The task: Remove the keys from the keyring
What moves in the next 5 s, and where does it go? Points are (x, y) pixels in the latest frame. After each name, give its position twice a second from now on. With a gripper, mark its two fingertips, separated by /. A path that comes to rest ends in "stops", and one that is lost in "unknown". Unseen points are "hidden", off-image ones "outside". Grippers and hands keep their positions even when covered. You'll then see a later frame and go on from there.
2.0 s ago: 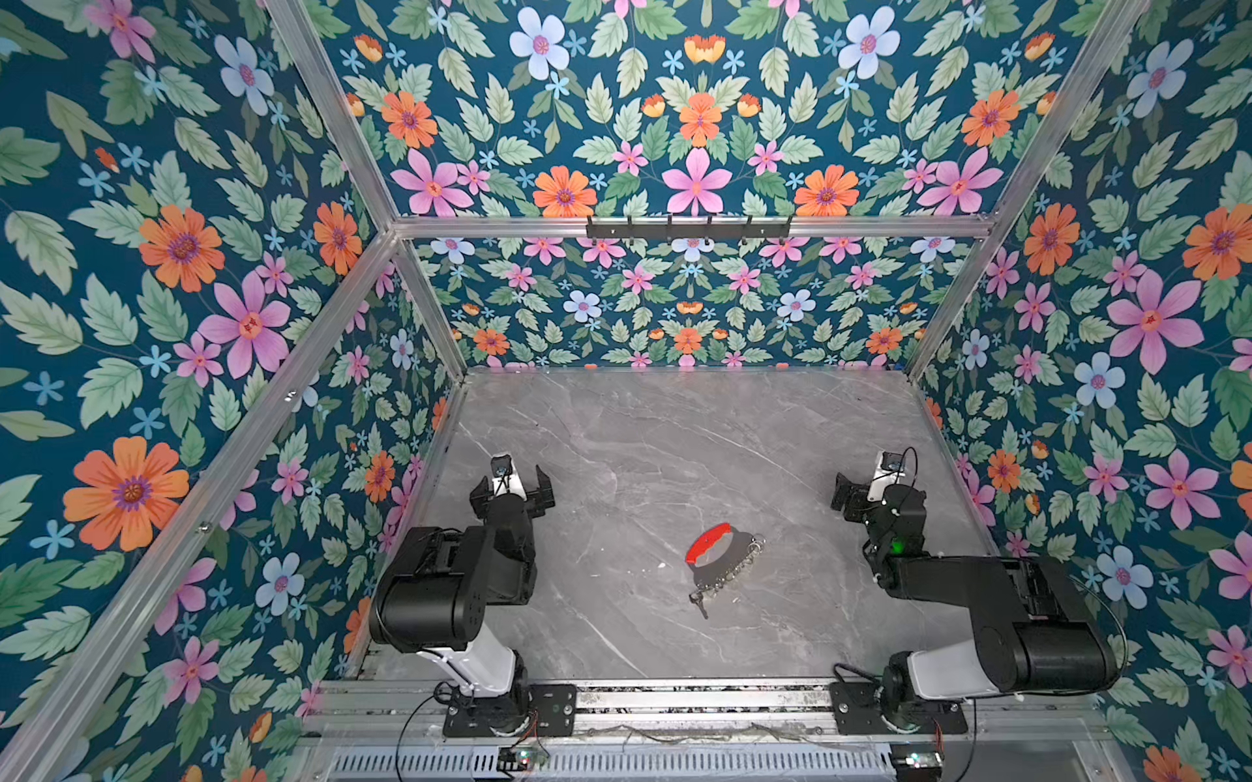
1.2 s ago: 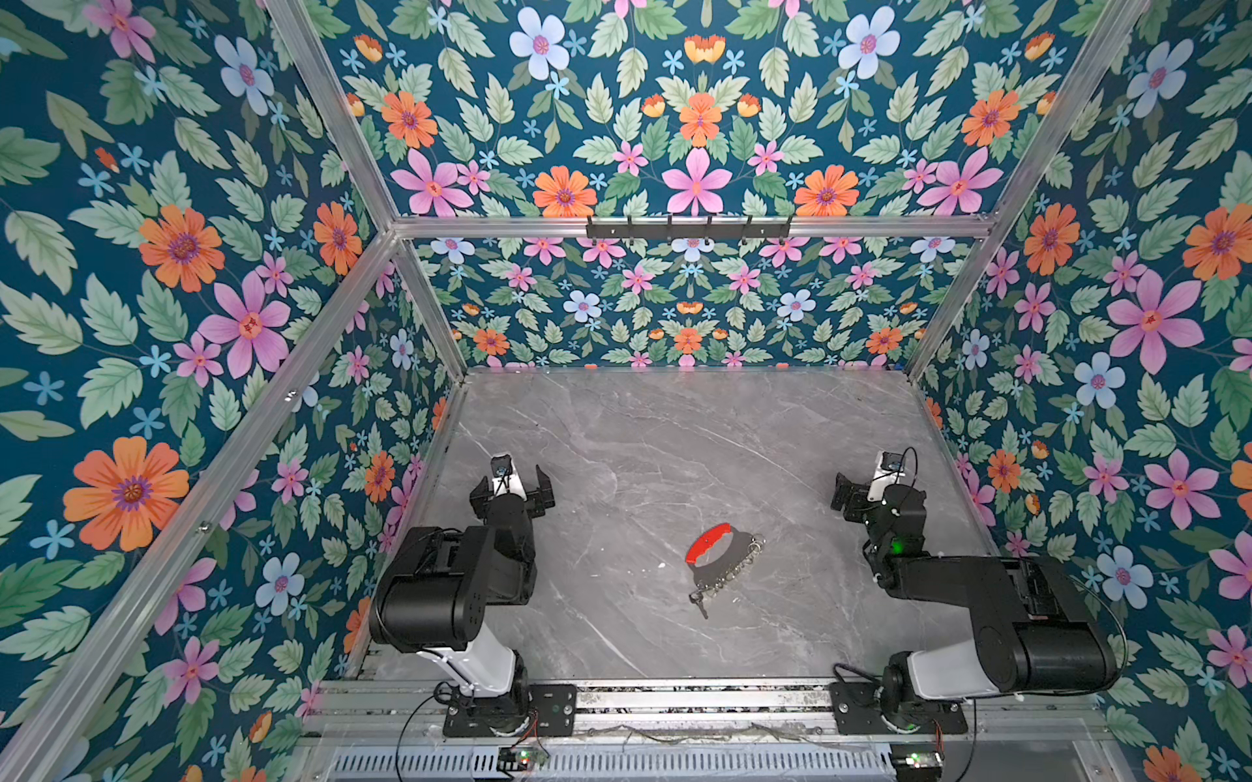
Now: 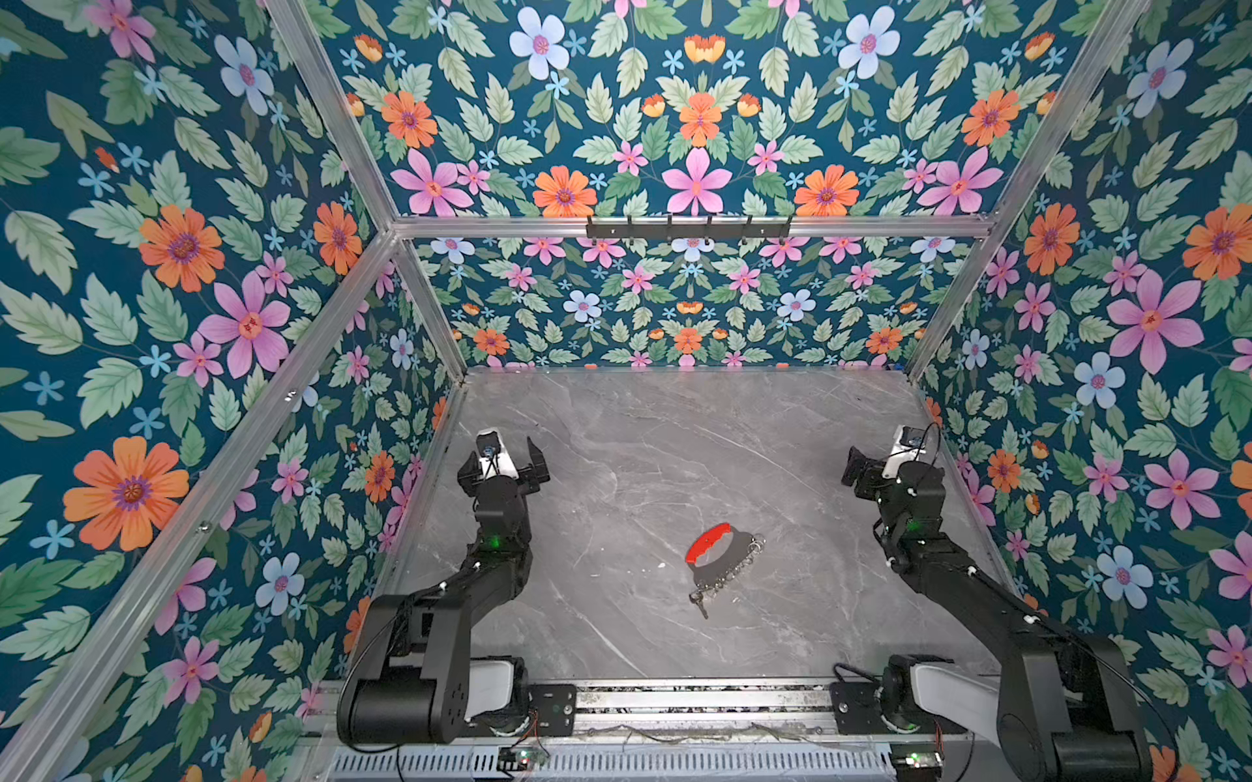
robot's left gripper: (472, 454)/(521, 441) (453, 465)/(484, 429) (583, 450)/(605, 438) (670, 541)/(692, 544) (693, 584)/(704, 591) (690, 590)/(703, 599) (694, 583)/(708, 593) (696, 589)/(705, 596) (702, 590)/(702, 590) (700, 568)/(718, 580) (693, 568)/(716, 577)
robot's right gripper: (854, 450)/(903, 461) (853, 466)/(887, 499) (785, 502)/(814, 520) (769, 536)/(794, 548) (768, 542)/(793, 553) (768, 543)/(792, 554) (767, 541)/(792, 552) (768, 540)/(792, 551) (768, 539)/(792, 550) (761, 542)/(782, 551) (768, 552)/(790, 562)

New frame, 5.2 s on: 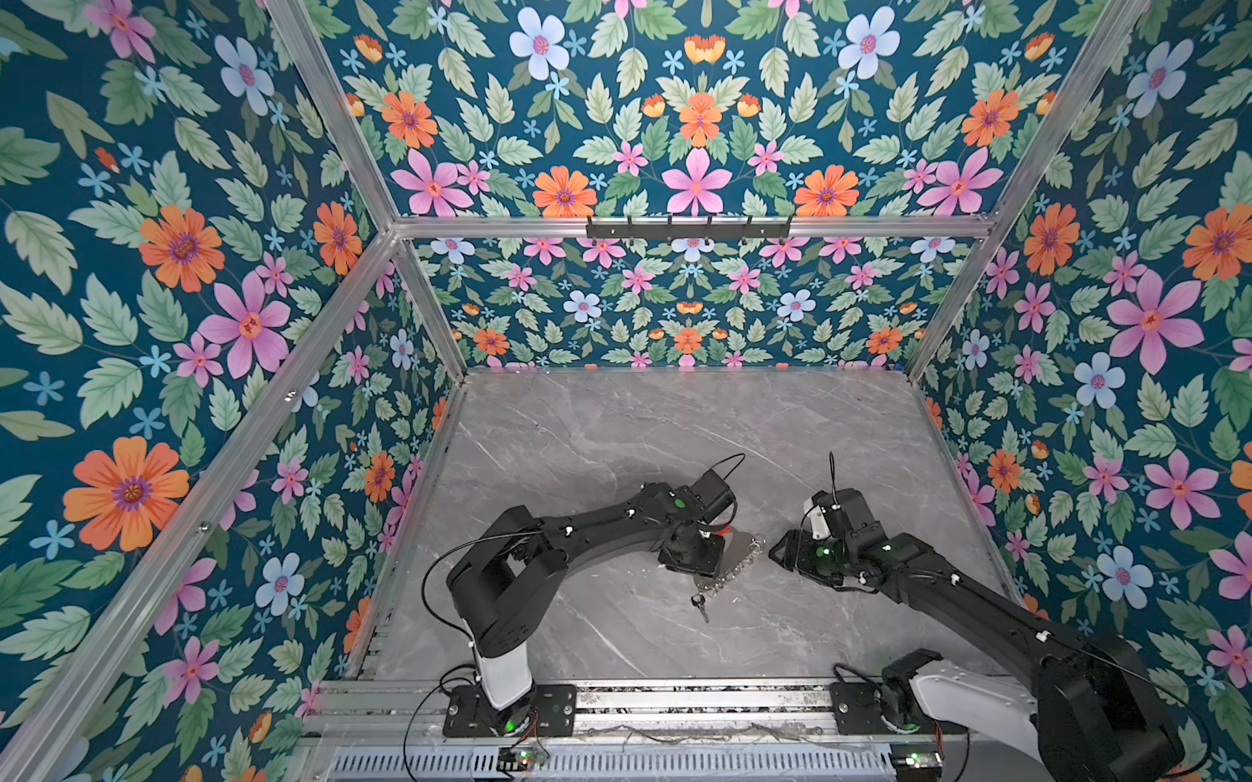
metal keyring holder with red handle and key: (722, 559) (722, 559) (722, 559) (722, 558) (722, 554) (725, 538) (709, 530) (687, 527) stops
robot's left gripper: (695, 569)/(717, 573) (692, 580)/(711, 582) (690, 582)/(700, 583) (690, 584)/(696, 584) (698, 581)/(698, 581) (704, 553)/(704, 553) (703, 519)/(703, 519) (703, 497)/(703, 497) (689, 497)/(689, 497) stops
robot's right gripper: (770, 555)/(793, 564) (776, 558)/(799, 566) (778, 559)/(800, 568) (778, 559)/(801, 567) (778, 558)/(800, 566) (769, 541)/(787, 545) (742, 525)/(751, 520) (724, 513)/(730, 506) (713, 524)/(720, 514) (693, 524)/(702, 510) (687, 523)/(694, 511)

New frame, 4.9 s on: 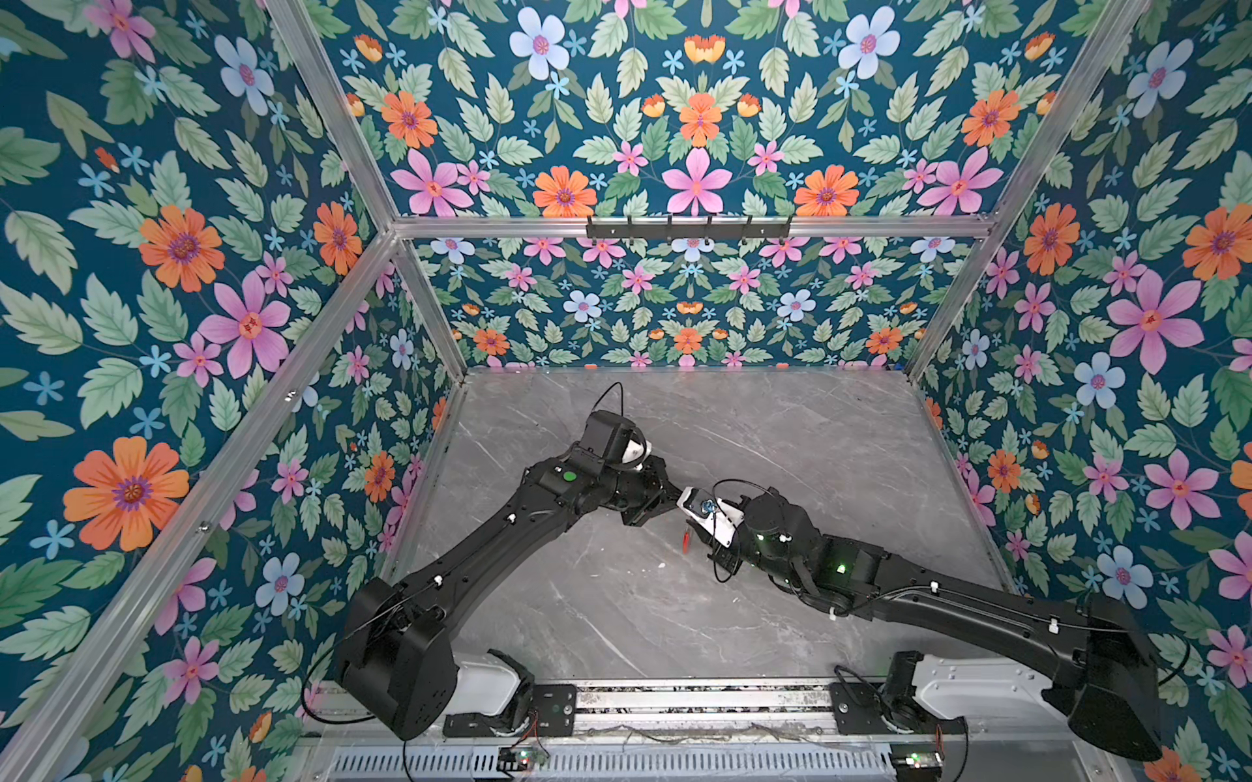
robot's left gripper: (687, 498)/(687, 498) (686, 501)/(686, 501) (686, 501)/(686, 501) (688, 502)/(688, 502) (686, 500)/(690, 495) (665, 482)/(676, 471) (660, 452)/(677, 449) (690, 456)/(696, 462) (710, 475)/(713, 480) (716, 480)/(719, 484) (717, 484)/(718, 486)
robot's right gripper: (690, 522)/(697, 509) (688, 520)/(693, 510) (688, 516)/(693, 508) (689, 512)/(690, 510) (692, 510)/(692, 510) (703, 501)/(703, 501) (712, 494)/(713, 494) (716, 495)/(716, 494) (719, 492)/(719, 491) stops

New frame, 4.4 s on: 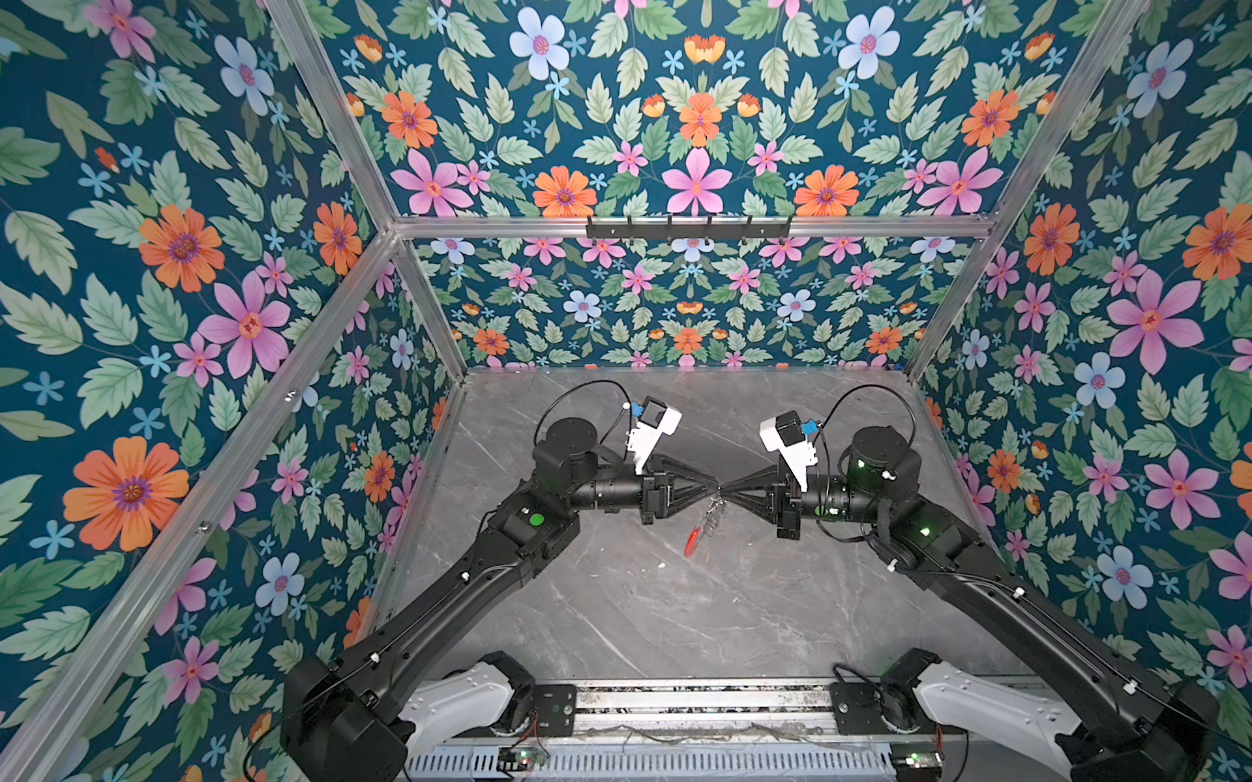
metal keyring holder with red handle and key: (702, 526) (711, 527) (720, 528) (720, 526) (718, 526) (715, 526) (713, 524) (718, 524) (722, 532) stops

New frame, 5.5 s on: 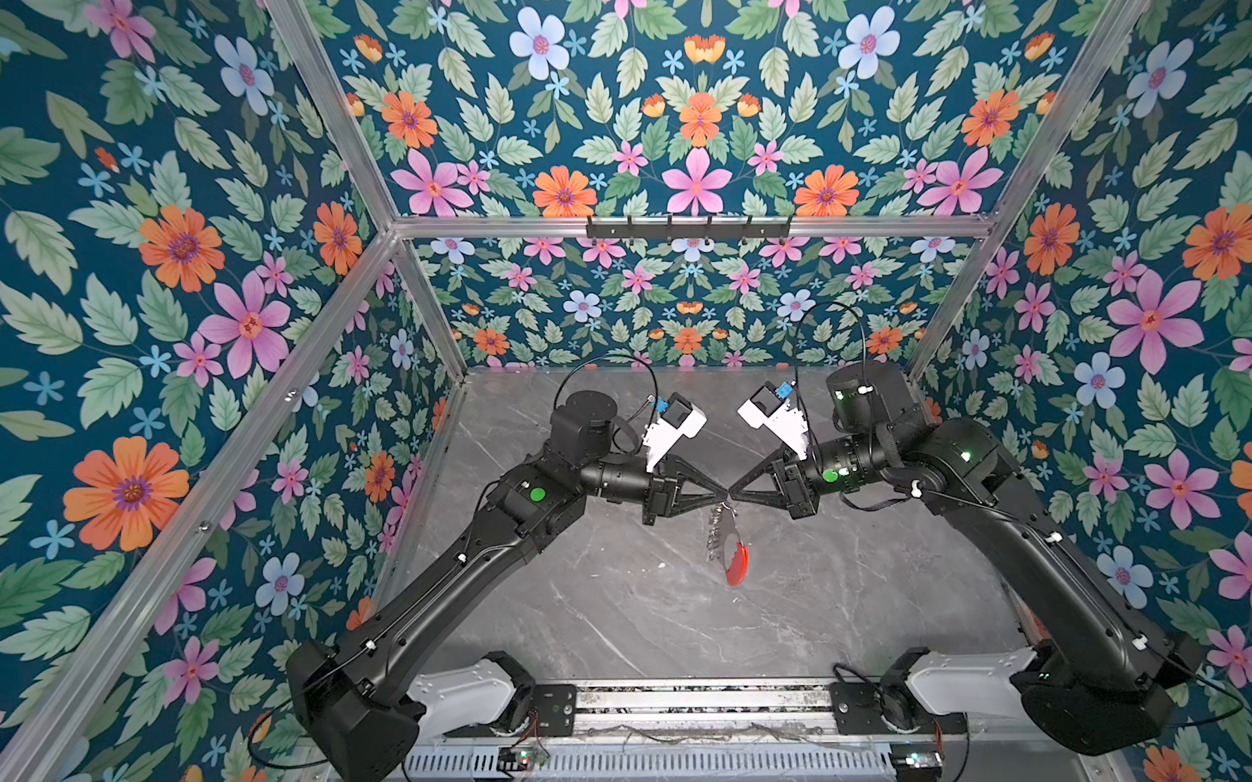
metal keyring holder with red handle and key: (726, 542) (727, 530) (724, 510) (728, 516) (720, 522) (729, 526) (738, 531) (739, 528) (731, 528) (726, 508) (722, 489)
robot's left gripper: (728, 495)/(728, 495) (717, 486)/(717, 486) (714, 469)/(714, 469) (717, 473)/(717, 473) (718, 462)/(720, 472) (720, 463)/(724, 480) (731, 476)/(732, 485) (731, 483)/(731, 483) (723, 485)/(723, 485) (711, 466)/(711, 466) (705, 447)/(705, 447)
robot's right gripper: (731, 493)/(731, 493) (728, 487)/(732, 474) (729, 478)/(731, 467) (726, 473)/(726, 470) (732, 470)/(732, 469) (741, 481)/(741, 481) (738, 486)/(738, 485) (734, 483)/(734, 482) (729, 484)/(729, 483) (743, 490)/(748, 474) (739, 498)/(746, 481)

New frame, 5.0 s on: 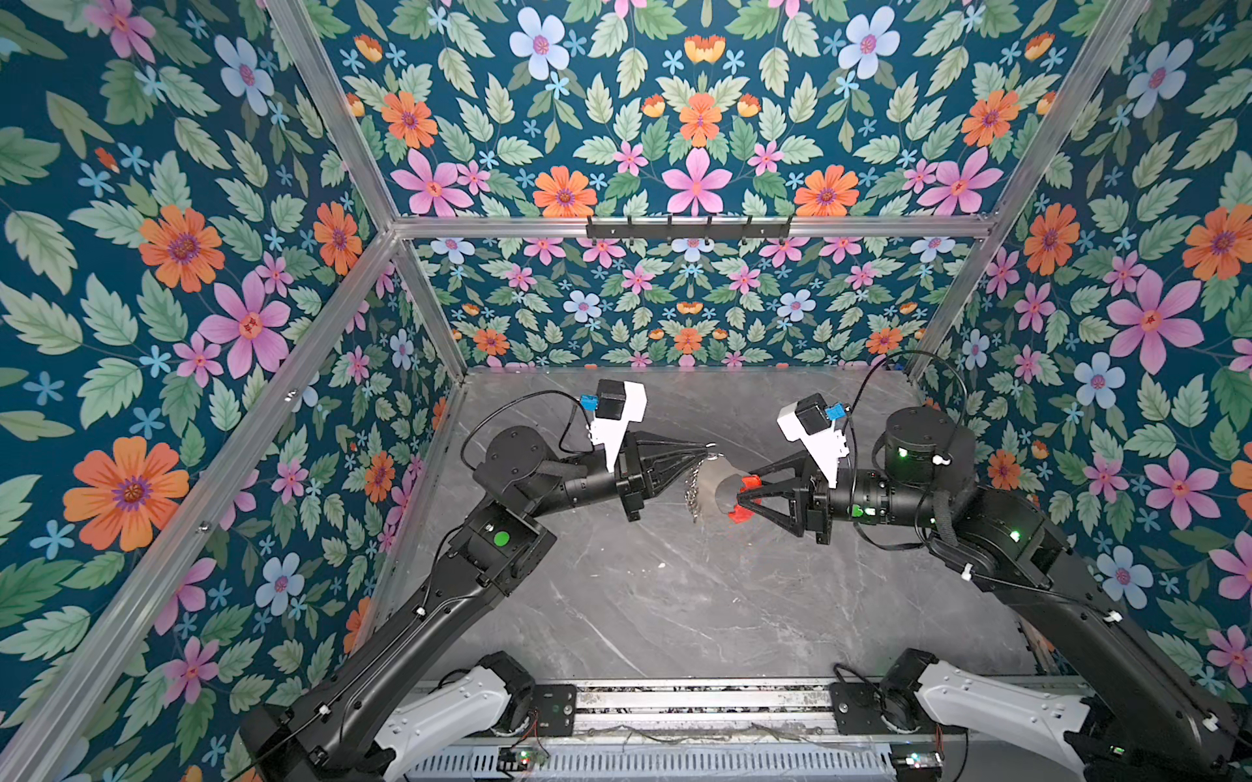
metal keyring holder with red handle and key: (722, 489) (708, 487) (708, 485) (715, 485) (720, 486) (723, 495) (725, 511) (719, 514) (738, 524) (734, 521) (724, 526)
robot's left gripper: (705, 447)/(705, 447) (703, 430)/(703, 430) (697, 431)/(697, 431) (700, 434)/(700, 434) (707, 439)/(707, 439) (712, 451)/(712, 451) (717, 473)/(717, 473) (722, 475)/(722, 475) (729, 475)/(729, 475) (729, 479)/(729, 479) (728, 485)/(728, 485)
robot's right gripper: (739, 498)/(746, 481) (731, 484)/(732, 482) (726, 487)/(727, 484) (730, 486)/(731, 484) (737, 484)/(739, 482) (738, 496)/(739, 493) (743, 514)/(752, 493) (745, 508)/(750, 497) (738, 528)/(743, 510) (767, 520)/(773, 501) (741, 510)/(750, 489)

